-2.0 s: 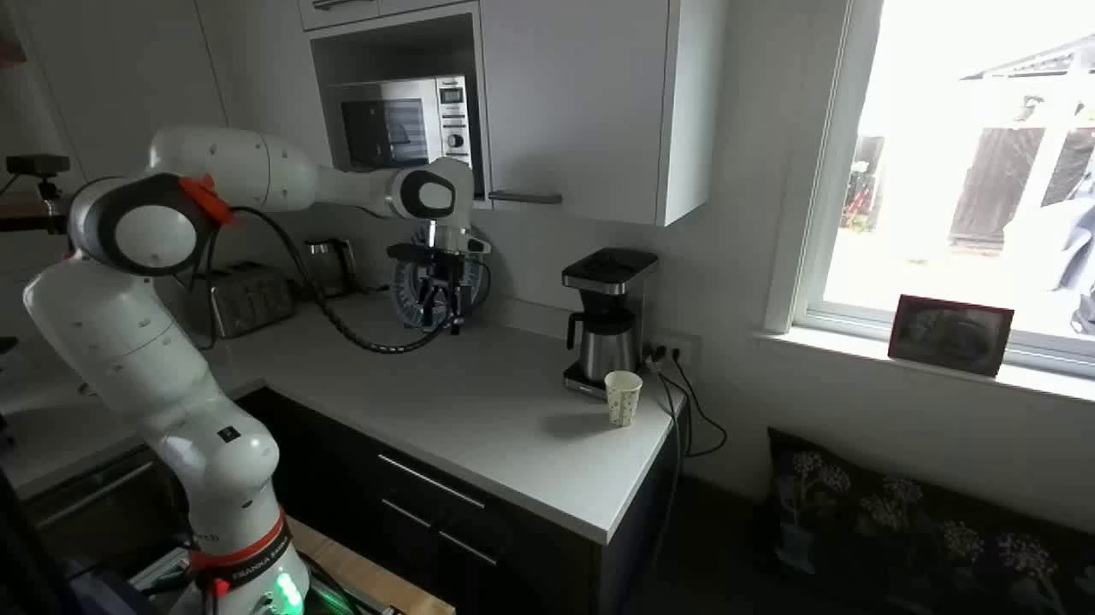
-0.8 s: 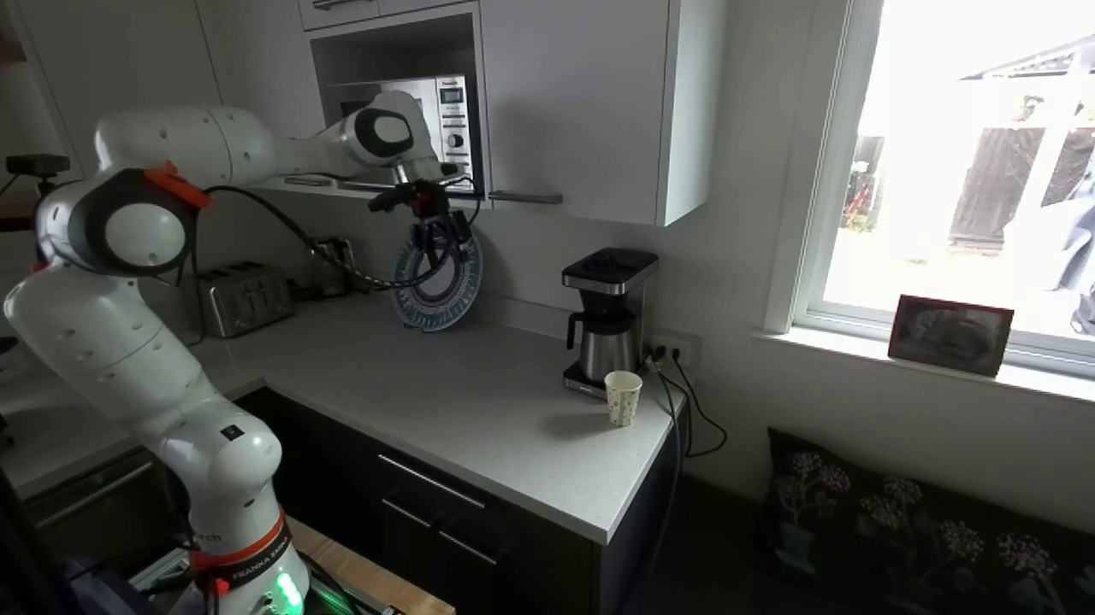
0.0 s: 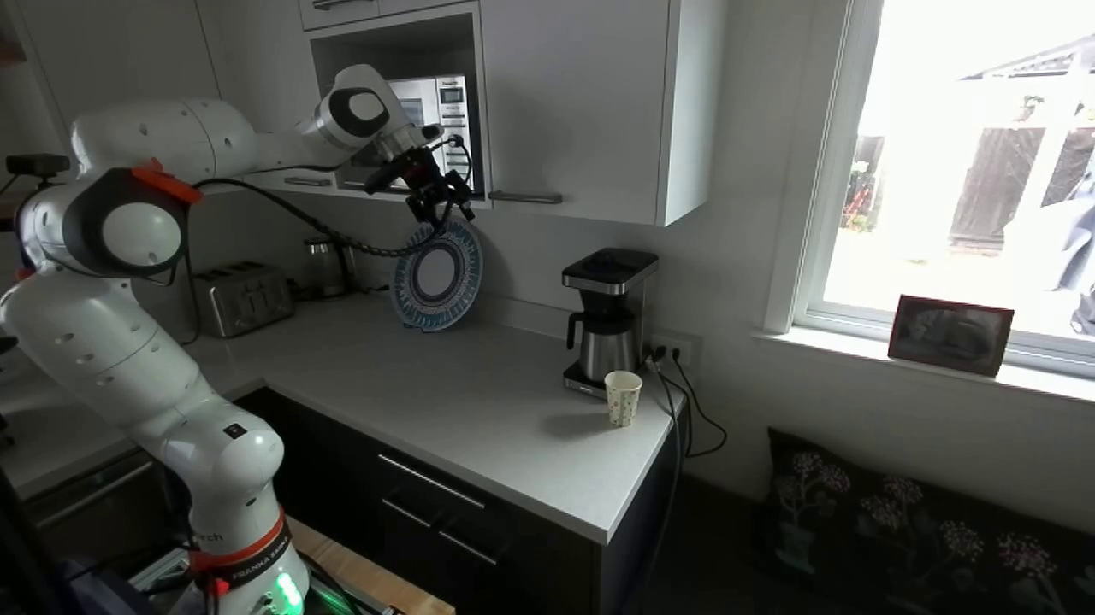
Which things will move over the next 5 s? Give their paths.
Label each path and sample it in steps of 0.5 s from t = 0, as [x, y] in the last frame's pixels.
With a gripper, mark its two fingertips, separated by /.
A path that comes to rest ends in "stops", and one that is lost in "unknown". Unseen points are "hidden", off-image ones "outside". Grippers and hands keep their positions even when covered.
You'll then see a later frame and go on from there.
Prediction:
gripper: [473, 220]/[447, 234] [481, 201]/[455, 220] [468, 180]/[443, 204] [455, 189]/[442, 202] [451, 195]/[448, 198] [450, 183]/[449, 184] stops

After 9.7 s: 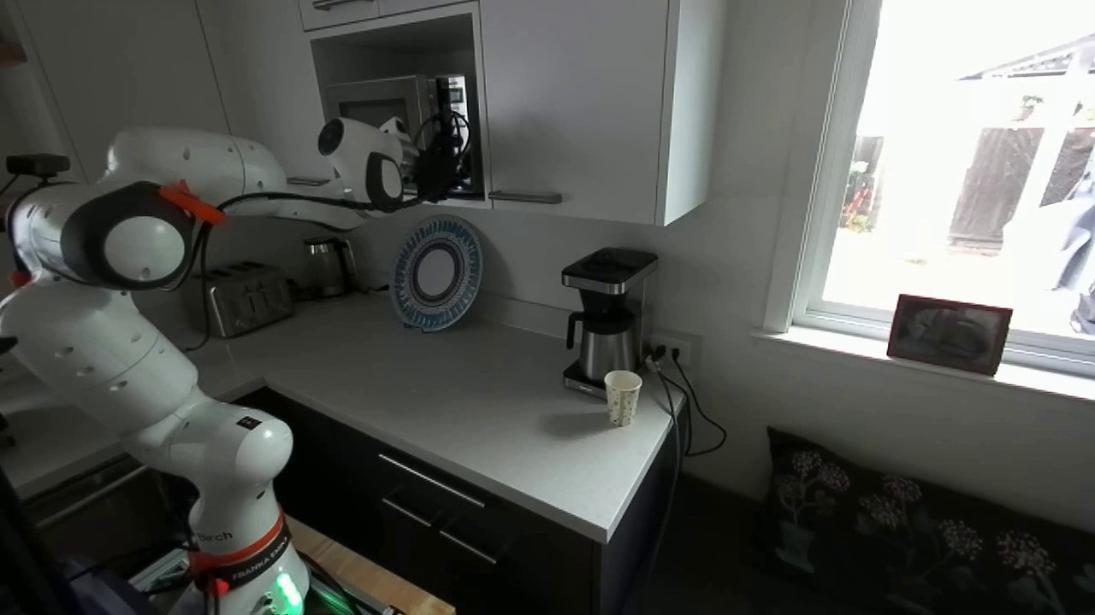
gripper: [463, 179]/[460, 187] [454, 179]/[441, 200] [454, 179]/[436, 207] [442, 160]/[421, 190] [427, 139]/[403, 167] [427, 140]/[403, 167] [435, 129]/[410, 156] [428, 131]/[399, 153] [418, 132]/[386, 151] [398, 136]/[364, 151] [399, 138]/[364, 151]

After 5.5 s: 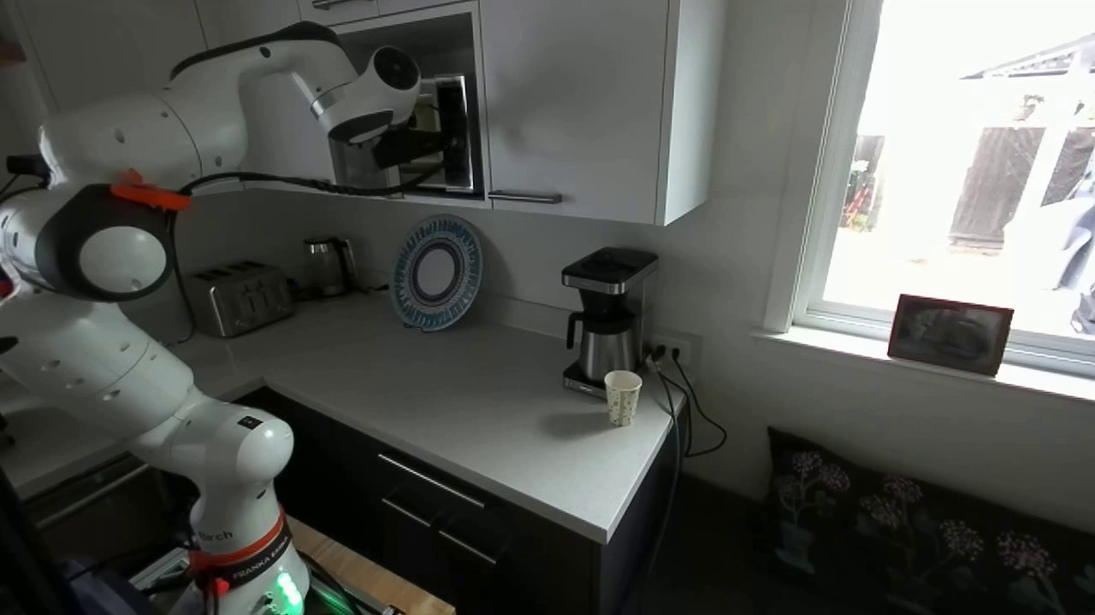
microwave door: [364, 137] [350, 137] [340, 138] [333, 138] [331, 138] [328, 138] [325, 138] [328, 138] stops
gripper: [397, 135]/[360, 146] [373, 137]/[331, 139] [351, 136]/[307, 135] [334, 138]/[289, 136] [337, 140]/[291, 138] [322, 138]/[275, 130] [321, 139]/[273, 130] [328, 141]/[281, 132] [342, 139]/[297, 126] [342, 141]/[297, 127] [353, 150]/[309, 136]

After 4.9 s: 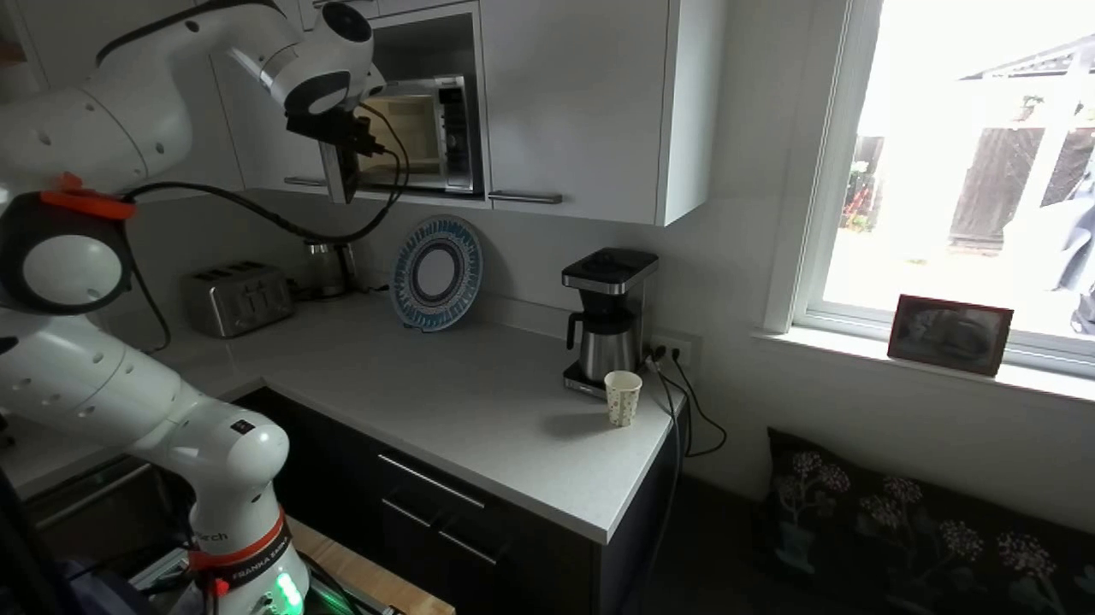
microwave door: [337, 138] [337, 138] [337, 138] [336, 138] [332, 138] [319, 138] [309, 137] stops
gripper: [350, 147]/[306, 133] [355, 159]/[310, 147] [381, 155]/[336, 152] [400, 141]/[367, 144] [370, 148]/[361, 148] [330, 144]/[330, 144] [304, 142]/[303, 142] [331, 134]/[303, 131] [349, 141]/[311, 133] [390, 165]/[351, 145] [396, 159]/[366, 131]

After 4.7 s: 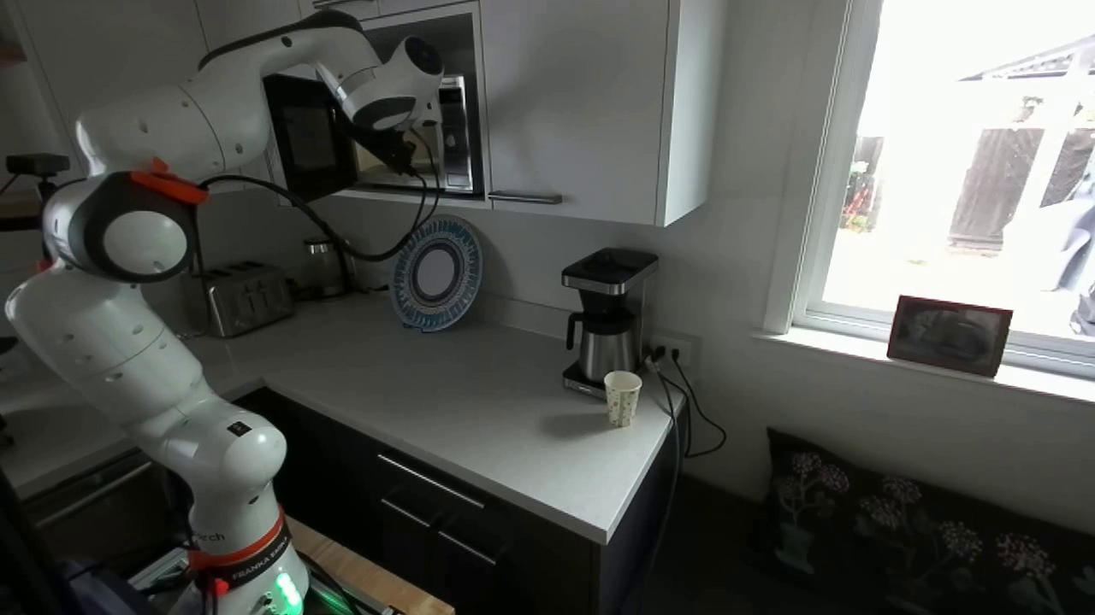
gripper: [391, 165]/[357, 139] [395, 159]/[366, 131] [390, 163]/[364, 133] [399, 171]/[379, 142] [412, 167]/[396, 143] [410, 165]/[403, 154] [414, 166]/[404, 152] [409, 160]/[407, 157] [411, 167]/[401, 152] stops

